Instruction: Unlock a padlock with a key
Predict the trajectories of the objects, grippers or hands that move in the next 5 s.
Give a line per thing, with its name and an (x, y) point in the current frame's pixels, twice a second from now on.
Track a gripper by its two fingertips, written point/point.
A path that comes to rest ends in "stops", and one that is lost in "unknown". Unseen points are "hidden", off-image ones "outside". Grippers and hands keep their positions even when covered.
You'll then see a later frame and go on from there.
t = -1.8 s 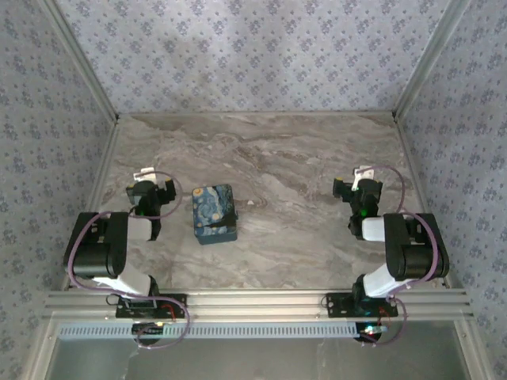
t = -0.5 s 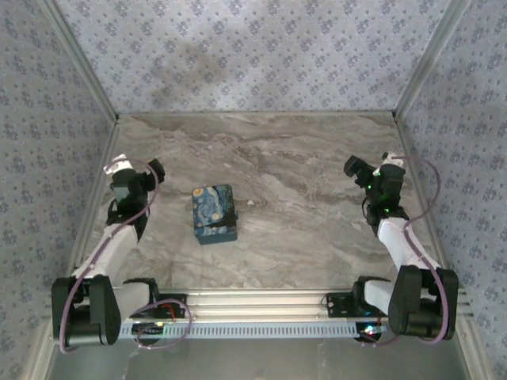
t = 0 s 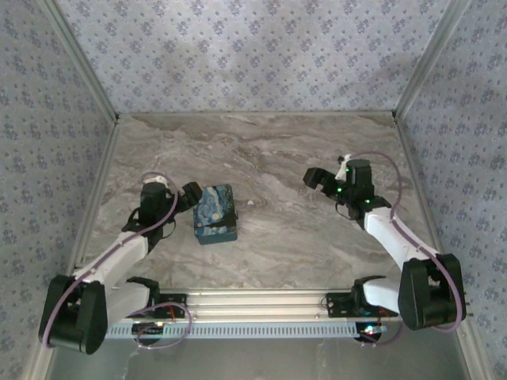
blue Starry Night tin box: (215, 214) (220, 212) (231, 209) (232, 208) (239, 206) (247, 200) (254, 194) (258, 191) stops
small teal padlock: (237, 216) (242, 218) (246, 223) (246, 223) (250, 222) (253, 218) (257, 214) stops
robot's left gripper: (177, 196)/(196, 185) (205, 186)/(223, 178) (220, 180)/(239, 174) (192, 211)/(213, 201) (210, 208)/(230, 197) (225, 189)/(245, 179) (234, 178)/(253, 169) (222, 178)/(242, 169) (230, 202)/(251, 197) (229, 208)/(250, 202) (228, 211)/(249, 205)
robot's right gripper: (307, 172)/(327, 182) (286, 187)/(306, 193) (274, 186)/(294, 189) (255, 183)/(274, 184) (249, 183)/(263, 183) (262, 188)/(275, 189) (269, 183)/(282, 186) (287, 175)/(303, 178) (299, 183)/(310, 184) (296, 184)/(306, 184) (298, 187)/(304, 187)

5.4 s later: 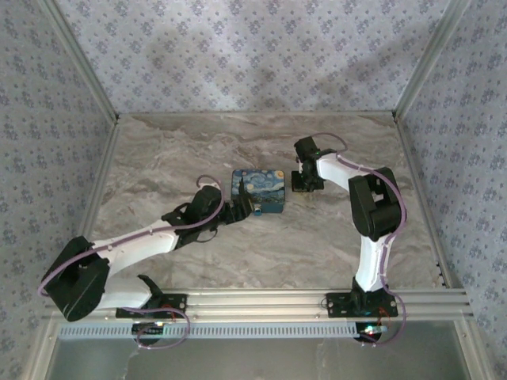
small silver keys on a ring: (306, 194) (300, 186) (294, 177) (288, 169) (285, 169) (285, 165) stops
robot's left gripper: (228, 211)/(248, 204) (226, 211)/(247, 204) (236, 187)/(254, 183) (265, 168)/(275, 169) (276, 162)/(284, 165) (281, 167)/(288, 172) (283, 164)/(290, 171) (286, 169)/(288, 171) (282, 167)/(283, 168) (279, 165)/(286, 172) (283, 166)/(287, 170)
robot's right gripper: (301, 187)/(301, 187) (308, 176)/(309, 176) (309, 153)/(309, 153) (288, 159)/(289, 159) (285, 160)/(286, 160) (289, 156)/(290, 156) (285, 155)/(285, 155) stops

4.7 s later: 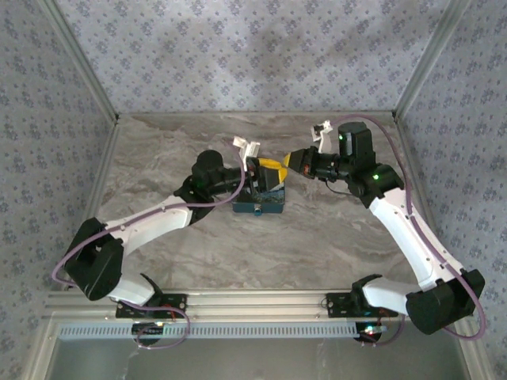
small silver keys on a ring: (281, 165) (281, 166) (282, 167) (283, 169) (282, 178) (281, 186) (279, 192) (276, 197) (278, 187) (279, 176) (276, 170)
robot's left gripper: (282, 165)/(287, 170) (283, 165)/(288, 170) (285, 168)/(285, 169) (284, 171)/(284, 171) (282, 184)/(282, 184) (278, 193)/(278, 193) (278, 195)/(278, 195) (276, 196)/(276, 196) (257, 175)/(264, 180) (255, 166)/(262, 155) (272, 170)/(275, 159)
robot's right gripper: (285, 159)/(285, 159) (284, 159)/(284, 159) (286, 159)/(286, 159) (289, 163)/(292, 164) (293, 171)/(298, 172) (282, 180)/(286, 178) (277, 185)/(279, 183) (278, 185)/(278, 185) (284, 176)/(284, 176) (285, 169)/(285, 168) (279, 165)/(280, 165)

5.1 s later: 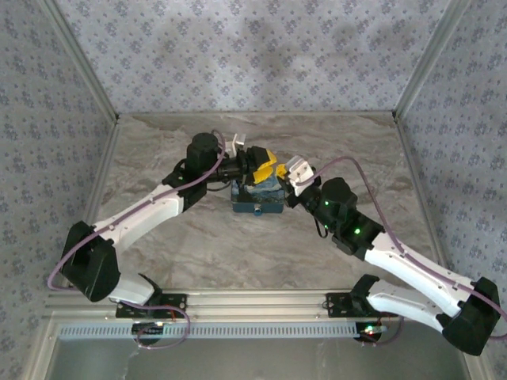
small silver keys on a ring: (276, 169) (277, 166) (277, 168) (278, 169) (258, 168) (261, 173) (266, 164) stops
robot's left gripper: (273, 168)/(276, 159) (278, 167)/(280, 159) (279, 163)/(279, 162) (277, 163)/(277, 163) (255, 156)/(255, 156) (258, 163)/(258, 163) (265, 154)/(265, 154) stops
robot's right gripper: (279, 166)/(279, 165) (279, 164)/(280, 163) (279, 166)/(279, 165) (274, 177)/(284, 168) (298, 170)/(311, 165) (284, 156)/(289, 158) (275, 157)/(276, 158) (271, 161)/(271, 161) stops

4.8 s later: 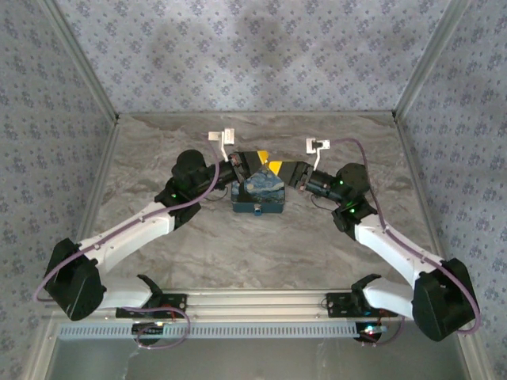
small silver keys on a ring: (267, 165) (267, 165) (267, 164) (267, 163) (267, 164) (268, 165) (275, 168) (283, 171) (287, 172) (287, 170) (286, 167)
robot's left gripper: (267, 153)/(267, 153) (268, 154)/(268, 154) (268, 153)/(268, 153) (267, 152)/(267, 152) (267, 153)/(267, 153) (267, 154)/(267, 154) (241, 158)/(250, 157) (228, 205)/(248, 201) (233, 215)/(255, 211) (240, 200)/(261, 196) (248, 207)/(270, 207)
robot's right gripper: (271, 163)/(271, 163) (269, 162)/(269, 162) (268, 163)/(268, 163) (269, 162)/(269, 162) (271, 161)/(271, 161) (272, 162)/(272, 162) (282, 159)/(282, 159) (285, 150)/(286, 150) (291, 162)/(291, 162) (290, 166)/(291, 166) (290, 150)/(291, 150)

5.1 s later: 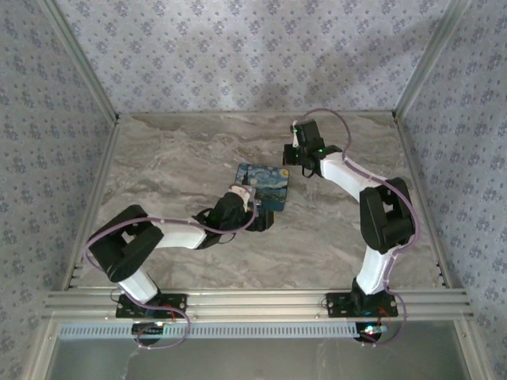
blue Starry Night tin box: (261, 187) (261, 187) (263, 186) (264, 184) (268, 184) (269, 183) (270, 183) (273, 183) stops
small teal padlock: (258, 207) hidden hidden hidden (272, 205) hidden hidden (274, 206) hidden hidden hidden
robot's left gripper: (251, 209)/(272, 213) (256, 210)/(278, 221) (265, 209)/(283, 223) (262, 204)/(282, 215) (269, 205)/(286, 215) (270, 202)/(288, 210) (274, 204)/(292, 215) (275, 203)/(289, 210) (275, 202)/(283, 204) (276, 203)/(279, 204) (274, 202)/(276, 203)

